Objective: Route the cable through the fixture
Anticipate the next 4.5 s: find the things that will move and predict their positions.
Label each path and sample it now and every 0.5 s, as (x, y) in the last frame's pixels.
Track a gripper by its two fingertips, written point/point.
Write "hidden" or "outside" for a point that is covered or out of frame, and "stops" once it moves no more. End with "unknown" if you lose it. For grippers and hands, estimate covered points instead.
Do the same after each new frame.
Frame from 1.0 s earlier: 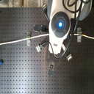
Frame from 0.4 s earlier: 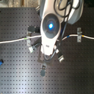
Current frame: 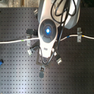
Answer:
white cable with coloured markers: (47, 39) (47, 40) (47, 40) (47, 40) (47, 40) (47, 40) (47, 42) (48, 42) (48, 42) (48, 41)
robot's right gripper: (48, 39)/(48, 38) (48, 40)/(48, 39) (48, 41)/(48, 40) (48, 41)/(48, 40) (45, 40)/(45, 39) (44, 42)/(45, 41) (45, 44)/(45, 43) (47, 44)/(47, 43) (48, 43)/(48, 42) (48, 41)/(48, 40)

